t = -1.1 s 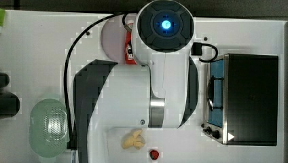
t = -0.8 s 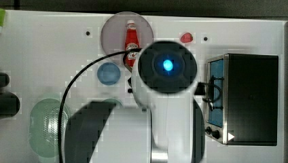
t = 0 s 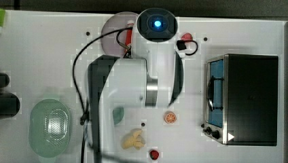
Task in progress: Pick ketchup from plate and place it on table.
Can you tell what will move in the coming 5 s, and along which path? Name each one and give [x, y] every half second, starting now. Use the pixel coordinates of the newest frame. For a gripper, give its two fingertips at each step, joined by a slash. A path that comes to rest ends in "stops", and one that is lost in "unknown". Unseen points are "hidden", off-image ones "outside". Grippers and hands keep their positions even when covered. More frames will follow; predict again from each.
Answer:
red ketchup bottle: [132, 44] [132, 44] hidden hidden [125, 43] [128, 37] [129, 36] [133, 30] [141, 19] [149, 41] [155, 65]
gripper: [157, 78]/[134, 67] [151, 78]/[130, 73] [145, 60]/[125, 58] [145, 57]/[126, 56] [145, 59]/[127, 58] [142, 51]/[127, 51] [141, 51]/[128, 51] [144, 51]/[130, 50] [153, 46]/[136, 43] [168, 73]/[151, 67] [163, 94]/[148, 87]

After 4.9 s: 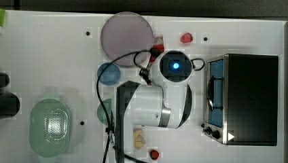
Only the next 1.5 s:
red ketchup bottle: [155, 62] [153, 76] [153, 79] hidden
gripper: [164, 86]/[149, 80] [159, 103]/[147, 98] [162, 95]/[146, 88] [162, 92]/[144, 84]

